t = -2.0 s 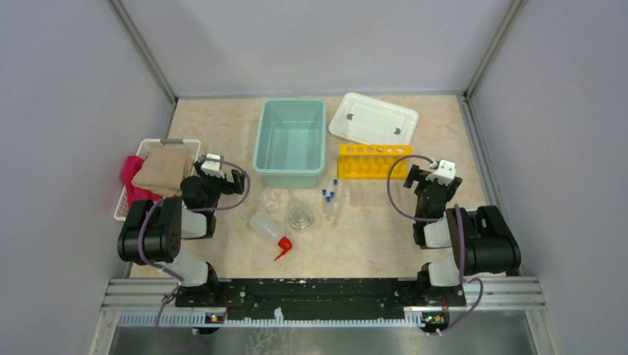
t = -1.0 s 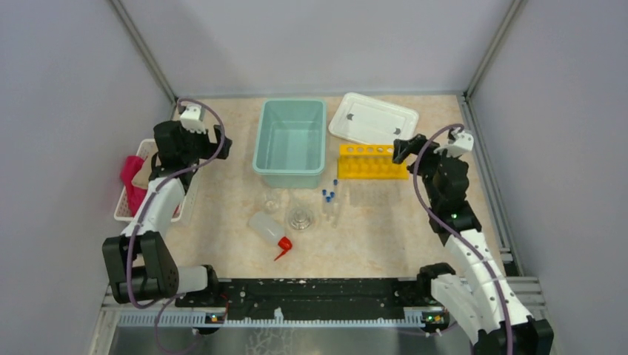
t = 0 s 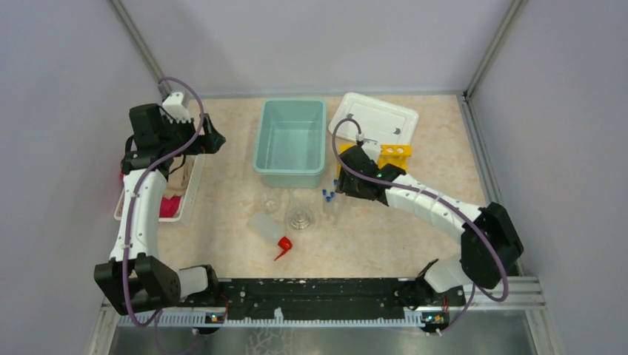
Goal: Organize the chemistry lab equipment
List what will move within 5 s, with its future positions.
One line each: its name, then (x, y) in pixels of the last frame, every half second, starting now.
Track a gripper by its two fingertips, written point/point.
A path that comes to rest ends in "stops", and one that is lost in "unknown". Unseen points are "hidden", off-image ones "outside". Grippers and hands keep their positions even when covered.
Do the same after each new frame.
clear glass test tube: (339, 203) (339, 203) (339, 203) (337, 203) (331, 200) (313, 184) (291, 166) (281, 155) (272, 139) (270, 148) (270, 164)
robot's left gripper: (198, 139)/(223, 138) (199, 142)/(224, 142) (200, 142)/(225, 142) (204, 142)/(228, 143) (209, 133)/(231, 137) (227, 137)/(243, 145) (266, 159)/(275, 168) (270, 166)/(278, 177) (273, 168)/(278, 175) (273, 174)/(275, 177) (271, 178)/(273, 182)
robot's right gripper: (340, 187)/(354, 190) (338, 187)/(346, 189) (340, 193)/(347, 195) (340, 193)/(344, 194) (336, 184)/(340, 185) (314, 156)/(318, 156) (289, 137)/(293, 137) (278, 134)/(282, 134) (269, 137)/(274, 137) (265, 144)/(275, 143) (257, 148)/(273, 143)

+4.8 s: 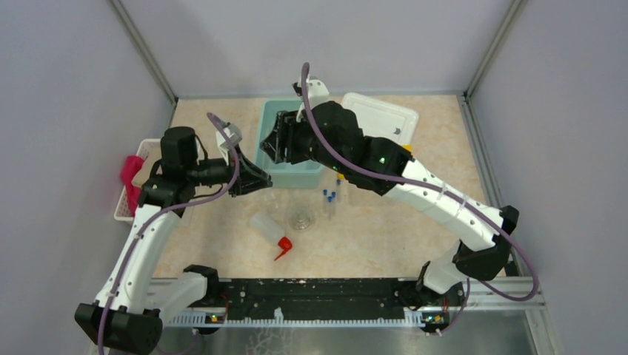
clear glass test tube: (270, 163) (270, 165) (271, 167) (277, 158) (291, 149) hidden hidden hidden hidden hidden hidden
robot's left gripper: (271, 178)/(273, 182) (271, 179)/(272, 183) (271, 179)/(272, 183) (270, 178)/(272, 183) (260, 160)/(274, 175) (250, 157)/(269, 167) stops
robot's right gripper: (262, 144)/(277, 141) (255, 156)/(269, 151) (261, 154)/(271, 150) (261, 149)/(264, 148) (332, 126)/(336, 125) (366, 112)/(370, 111) (363, 115)/(366, 115) (361, 121)/(365, 121) (363, 127)/(366, 127) (363, 135)/(366, 136) (360, 135)/(368, 135)

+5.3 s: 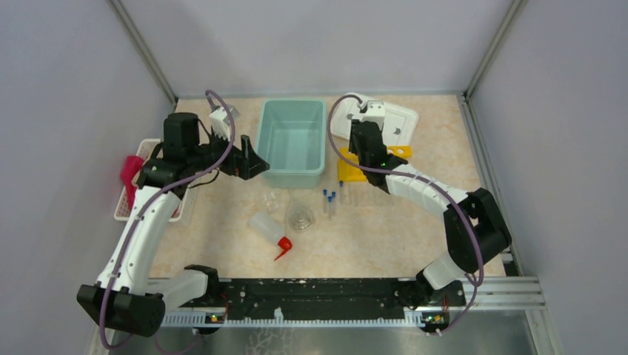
clear glass test tube: (344, 198) (344, 198) (344, 198) (344, 198) (344, 198) (343, 198) (342, 198) (330, 196) (299, 168) (273, 157) (262, 158)
robot's left gripper: (249, 157)/(268, 164) (245, 150)/(265, 158) (243, 150)/(263, 158) (243, 151)/(263, 159) (244, 151)/(263, 159) (244, 151)/(263, 159) (244, 150)/(263, 159) (242, 149)/(262, 161) (254, 160)/(268, 175) (261, 163)/(270, 177) (265, 164)/(269, 171)
robot's right gripper: (357, 135)/(367, 135) (359, 124)/(377, 126) (342, 191)/(349, 191) (341, 197)/(346, 197) (347, 192)/(352, 193) (350, 195)/(356, 195) (348, 191)/(351, 191) (341, 191)/(342, 191) (303, 167)/(305, 167) (268, 156)/(270, 155) (259, 154)/(260, 153)

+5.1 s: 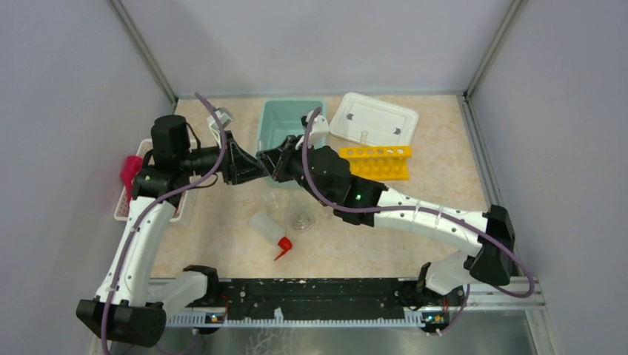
robot's left gripper: (266, 166)/(268, 170) (265, 169)/(267, 171) (264, 170)/(265, 172) (264, 171)/(265, 174) (264, 171)/(265, 174) (262, 169)/(267, 177) (254, 160)/(269, 173) stops
robot's right gripper: (259, 153)/(260, 153) (250, 151)/(261, 150) (256, 152)/(268, 150) (253, 153)/(258, 152) (254, 148)/(261, 146) (256, 148)/(257, 148) (353, 151)/(355, 151) (387, 152)/(388, 152) stops

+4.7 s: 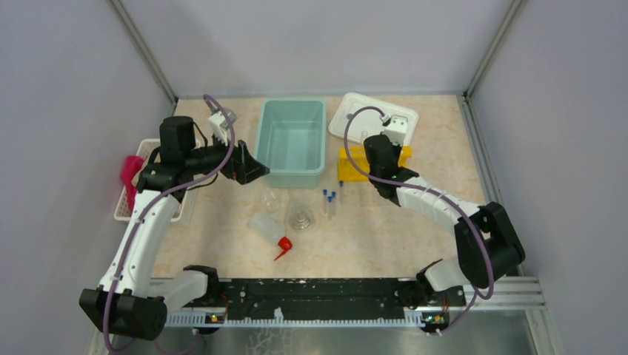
blue-capped test tube: (341, 193) (341, 193) (341, 193) (341, 193) (341, 193) (341, 193) (341, 193) (341, 193) (340, 191) (308, 173) (273, 164)
robot's right gripper: (387, 148)/(389, 148) (387, 148)/(388, 148) (386, 151)/(388, 151) (377, 154)/(388, 157) (352, 171)/(360, 171) (339, 190)/(344, 190) (337, 189)/(342, 189) (339, 191)/(344, 191) (344, 190)/(345, 190) (311, 175)/(312, 175) (270, 161)/(272, 161)

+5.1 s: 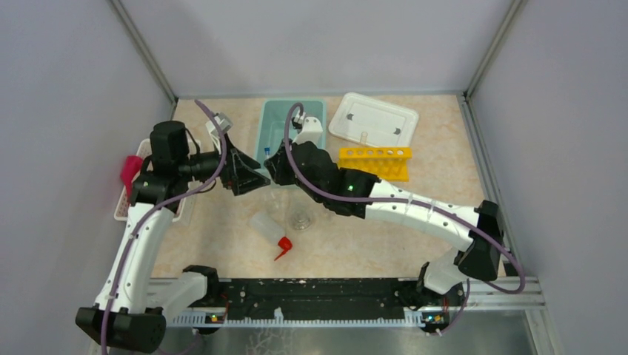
robot's left gripper: (261, 165)/(270, 179) (263, 168)/(269, 176) (265, 172)/(266, 174) (263, 173)/(264, 176) (263, 174)/(264, 178) (253, 159)/(268, 176) stops
robot's right gripper: (267, 161)/(269, 161) (258, 158)/(259, 158) (251, 152)/(262, 151) (250, 151)/(261, 150) (257, 156)/(259, 156) (338, 157)/(341, 157) (377, 172)/(379, 172) (365, 169)/(368, 170) (365, 173)/(367, 173) stops

